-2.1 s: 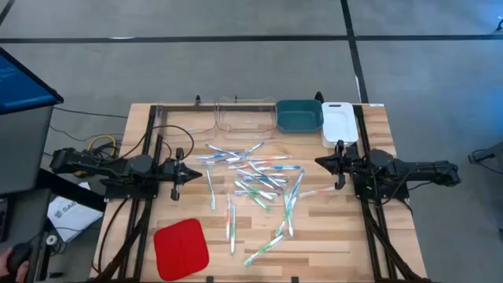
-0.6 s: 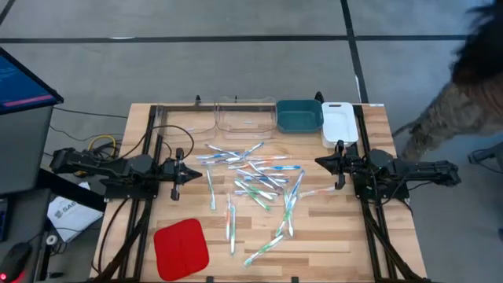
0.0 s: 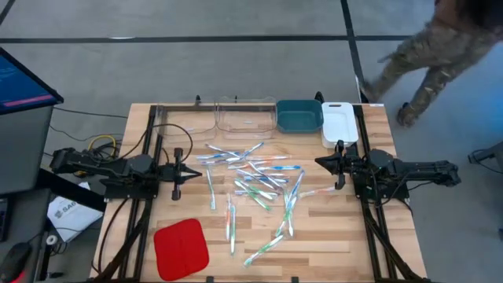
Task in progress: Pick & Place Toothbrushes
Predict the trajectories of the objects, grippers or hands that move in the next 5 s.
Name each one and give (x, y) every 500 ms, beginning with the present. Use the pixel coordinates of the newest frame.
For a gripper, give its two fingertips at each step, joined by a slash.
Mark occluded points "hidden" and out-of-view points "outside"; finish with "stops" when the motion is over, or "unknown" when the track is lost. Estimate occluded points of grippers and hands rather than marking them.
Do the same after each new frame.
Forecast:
robot's left gripper: (202, 175)/(202, 175) (202, 174)/(202, 174) (170, 146)/(169, 146) (162, 125)/(162, 125) (199, 91)/(199, 91) (223, 97)/(223, 97) (240, 108)/(240, 108) (238, 114)/(238, 114) (224, 129)/(224, 129) (231, 127)/(231, 127) (233, 128)/(233, 128)
robot's right gripper: (315, 160)/(315, 160) (315, 160)/(315, 160) (315, 160)/(315, 160) (319, 150)/(319, 150) (353, 115)/(353, 115) (359, 112)/(359, 112) (367, 128)/(367, 128) (346, 162)/(346, 162) (340, 181)/(340, 181) (337, 208)/(337, 208) (336, 212)/(336, 212)

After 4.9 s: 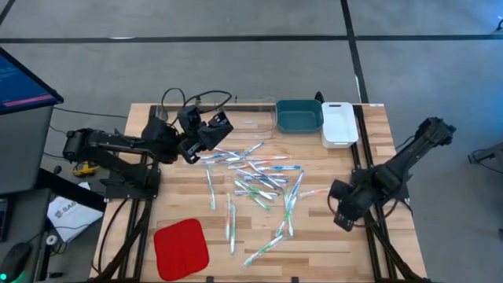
robot's left gripper: (233, 128)/(233, 128) (234, 132)/(234, 132) (234, 133)/(234, 133) (233, 135)/(233, 135) (234, 135)/(234, 136) stops
robot's right gripper: (337, 212)/(337, 212) (319, 214)/(319, 214) (308, 201)/(308, 201) (296, 210)/(297, 207) (288, 214)/(292, 211) (288, 213)/(292, 211) (286, 220)/(289, 217) (284, 220)/(292, 214) (284, 218)/(291, 213) (286, 218)/(294, 214) (289, 218)/(293, 215)

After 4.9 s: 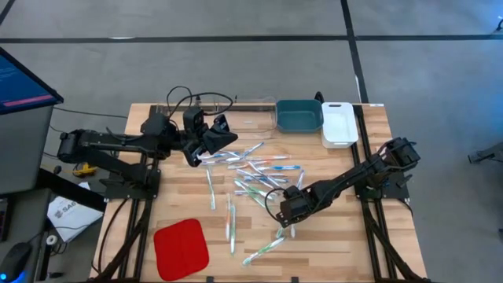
wrapped green toothbrush: (290, 215) (291, 216) (292, 217) (291, 217) (291, 218) (292, 217) (297, 210) (310, 178) (322, 145) (333, 121) (336, 117)
robot's left gripper: (238, 137)/(238, 137) (238, 137)/(238, 137) (238, 137)/(238, 137) (238, 137)/(238, 137) (239, 138)/(239, 138) (239, 138)/(239, 138) (239, 138)/(239, 138) (239, 138)/(238, 138) (239, 139)/(239, 139) (239, 137)/(239, 137) (239, 117)/(239, 117)
robot's right gripper: (288, 218)/(293, 215) (291, 217)/(292, 217) (293, 219)/(293, 219) (290, 220)/(295, 217) (288, 221)/(296, 216) (291, 219)/(295, 216) (298, 218)/(299, 218) (296, 213)/(296, 213) (315, 148)/(315, 148) (339, 121)/(339, 121) (340, 117)/(341, 117)

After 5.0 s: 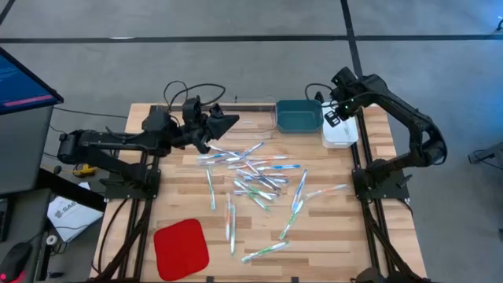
robot's left gripper: (239, 117)/(239, 117) (237, 102)/(237, 102) (238, 104)/(238, 104) (238, 107)/(238, 107) (238, 107)/(238, 107) (239, 109)/(239, 109) stops
robot's right gripper: (340, 117)/(341, 117) (339, 119)/(340, 118) (340, 119)/(340, 119) (340, 119)/(340, 119) (341, 120)/(341, 120) (345, 124)/(345, 124) (345, 122)/(345, 122) (347, 125)/(348, 124) (341, 121)/(341, 121) stops

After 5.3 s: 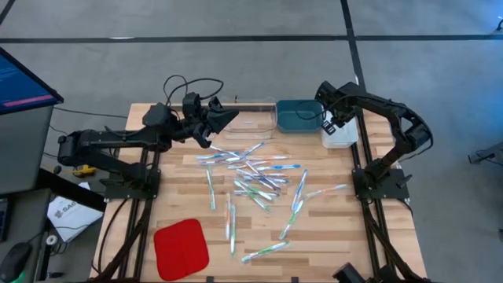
robot's right gripper: (342, 123)/(344, 121) (341, 129)/(348, 123) (340, 133)/(347, 127) (341, 132)/(346, 129) (345, 135)/(347, 133) (348, 137)/(350, 135) (349, 138)/(351, 136) (351, 133)/(351, 133) (351, 134)/(352, 134) (348, 136)/(348, 136) (340, 120)/(340, 120)

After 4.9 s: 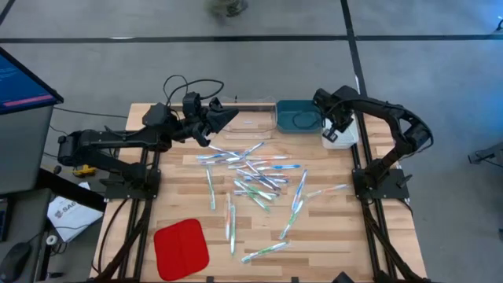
wrapped green toothbrush: (265, 252) (265, 252) (265, 252) (265, 252) (265, 252) (265, 252) (265, 252) (265, 252) (266, 246) (268, 231) (270, 216)
robot's left gripper: (239, 111)/(239, 111) (239, 116)/(239, 116) (237, 144)/(237, 144) (240, 157)/(240, 157) (240, 200)/(240, 200) (282, 248)/(282, 248) (265, 256)/(266, 261) (263, 247)/(264, 259) (261, 243)/(262, 253) (259, 246)/(259, 247) (271, 212)/(271, 212)
robot's right gripper: (343, 127)/(343, 127) (330, 96)/(330, 96) (328, 121)/(328, 121) (313, 171)/(313, 171) (297, 210)/(297, 210) (327, 246)/(327, 245) (328, 248)/(328, 248) (322, 247)/(322, 238) (327, 247)/(327, 235) (326, 241)/(326, 232) (319, 232)/(320, 223)

